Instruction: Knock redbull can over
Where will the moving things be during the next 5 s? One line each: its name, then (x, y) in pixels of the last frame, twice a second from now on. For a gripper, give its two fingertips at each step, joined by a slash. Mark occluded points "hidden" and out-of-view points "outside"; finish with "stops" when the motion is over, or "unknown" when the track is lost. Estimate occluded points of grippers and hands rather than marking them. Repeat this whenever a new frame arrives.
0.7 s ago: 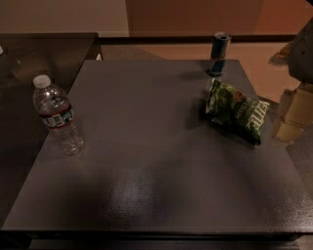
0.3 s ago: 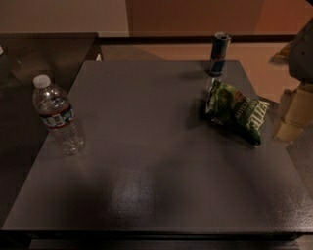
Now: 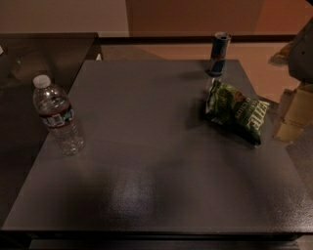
robot gripper with beige fingers: (279, 140)/(271, 61) (253, 127)/(255, 59) (239, 114)/(249, 54) (231, 100)/(247, 49) (223, 86)/(246, 43) (221, 75)/(253, 39) (217, 71)/(252, 39) (211, 72)/(249, 41) (207, 72)/(245, 43) (204, 70)/(240, 43) (202, 65)/(235, 41)

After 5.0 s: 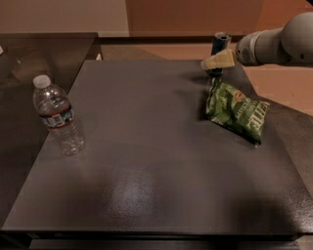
blue and silver Red Bull can: (219, 54) (219, 54) (219, 54) (219, 54) (221, 54) (212, 53) (203, 54) (197, 63) (191, 75) (184, 85) (181, 92)
robot gripper with beige fingers: (202, 65)/(235, 41) (201, 62)/(230, 38) (204, 57)/(223, 40) (209, 52)/(219, 42) (211, 51)/(220, 42) (203, 52)/(213, 40) (194, 56)/(205, 38) (189, 69)/(194, 46) (184, 84)/(185, 57) (177, 97)/(175, 69) (175, 107)/(166, 80)

